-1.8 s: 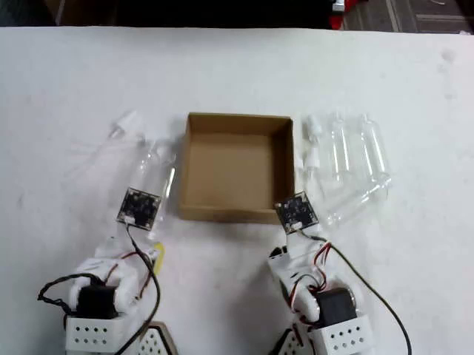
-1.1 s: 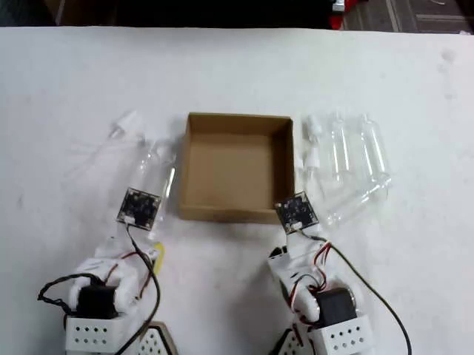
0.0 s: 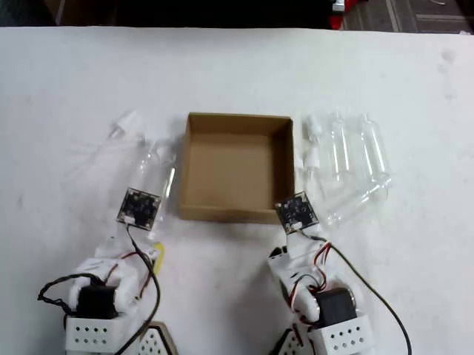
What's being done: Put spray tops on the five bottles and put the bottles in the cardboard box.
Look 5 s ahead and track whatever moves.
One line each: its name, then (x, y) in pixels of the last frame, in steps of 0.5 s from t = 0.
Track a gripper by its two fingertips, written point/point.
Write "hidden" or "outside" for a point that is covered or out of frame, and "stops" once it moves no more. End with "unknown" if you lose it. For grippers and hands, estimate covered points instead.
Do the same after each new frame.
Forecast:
right gripper: (278, 247)/(285, 246) (278, 247)/(285, 246) (278, 247)/(285, 246) (278, 247)/(285, 246) (278, 247)/(285, 246) (278, 247)/(285, 246) (278, 247)/(285, 246) (278, 247)/(285, 246) (277, 242)/(284, 241) (276, 235)/(282, 234) (276, 235)/(282, 234)

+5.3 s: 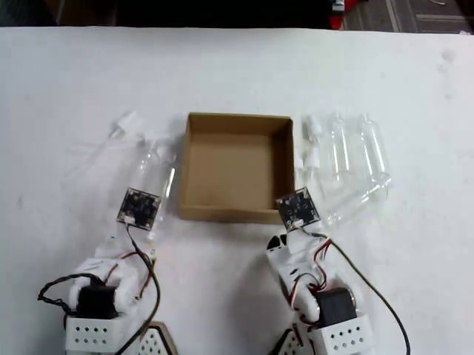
left gripper: (143, 239)/(150, 241) (143, 239)/(159, 243) (143, 239)/(158, 243) (143, 239)/(177, 251) (143, 239)/(187, 255) (143, 239)/(163, 245) (143, 239)/(162, 245) (143, 239)/(152, 243) stops
right gripper: (276, 235)/(282, 234) (276, 235)/(282, 234) (274, 226)/(280, 225) (280, 229)/(315, 223) (285, 235)/(336, 227) (281, 240)/(294, 236) (280, 239)/(295, 236) (280, 238)/(293, 234) stops

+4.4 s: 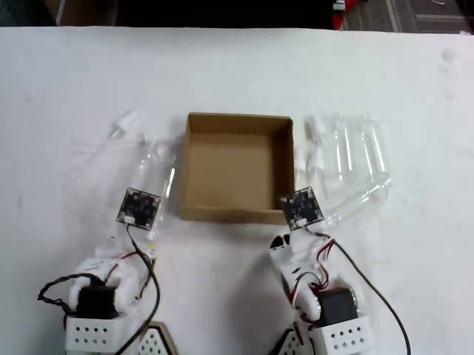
left gripper: (143, 239)/(151, 243) (143, 239)/(151, 243) (143, 239)/(151, 243) (143, 239)/(151, 243) (143, 239)/(151, 243) (143, 239)/(151, 243) (143, 239)/(151, 243) (143, 239)/(151, 243) (142, 236)/(150, 239) (139, 228)/(147, 230) (93, 232)/(101, 232)
right gripper: (279, 235)/(286, 234) (279, 235)/(289, 233) (279, 235)/(291, 232) (279, 234)/(294, 231) (279, 234)/(294, 231) (279, 234)/(294, 231) (279, 235)/(293, 232) (279, 236)/(290, 234) (278, 213)/(300, 203) (276, 152)/(315, 127) (256, 164)/(284, 158)

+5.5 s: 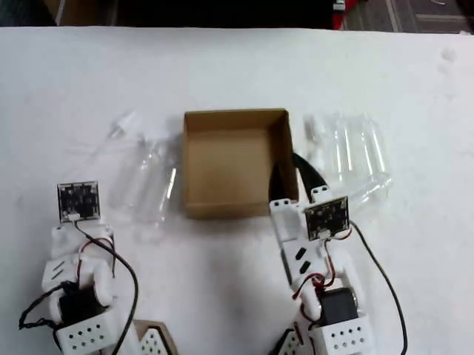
left gripper: (81, 229)/(90, 228) (82, 229)/(90, 228) (82, 229)/(90, 229) (82, 229)/(90, 229) (73, 218)/(80, 218) (57, 200)/(64, 200) (41, 182)/(47, 183) (23, 180)/(30, 182) (90, 150)/(101, 155) (147, 134)/(158, 141) (153, 133)/(164, 139)
right gripper: (276, 163)/(293, 152) (276, 163)/(292, 156) (266, 166)/(282, 160) (258, 168)/(272, 163) (259, 168)/(273, 163) (264, 167)/(278, 163) (269, 165)/(283, 162) stops

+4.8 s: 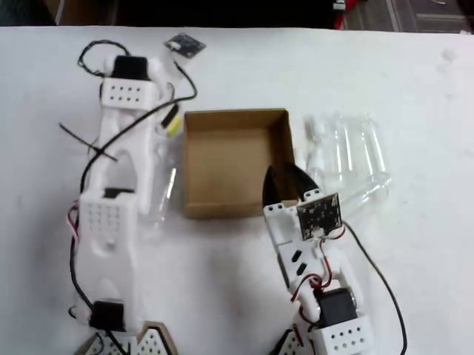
clear plastic bottle: (135, 177) (135, 177) (135, 177) (137, 175) (138, 172) (140, 169) (153, 151) hidden hidden (220, 132) (220, 113)
left gripper: (159, 131)/(169, 137) (145, 136)/(156, 141) (142, 135)/(157, 141) (148, 136)/(163, 142) (154, 137)/(169, 144) (160, 138)/(175, 145) (154, 118)/(170, 126) (169, 90)/(197, 98) (195, 88)/(219, 93) (216, 85)/(235, 89) (212, 84)/(229, 88)

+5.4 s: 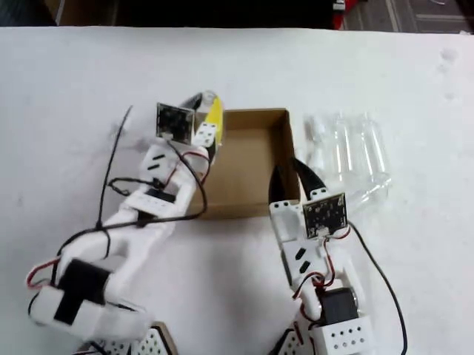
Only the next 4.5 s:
clear plastic bottle: (210, 121) (210, 124) (204, 125) (202, 128) (203, 129) (203, 129) (203, 129) (204, 128) (208, 126) (209, 126)
left gripper: (201, 92)/(218, 96) (202, 96)/(218, 100) (196, 96)/(213, 100) (190, 92)/(211, 94) (166, 91)/(188, 91) (138, 121)/(161, 119) (140, 154)/(162, 155) (143, 163)/(169, 161) (148, 166)/(182, 160) (149, 166)/(172, 164)

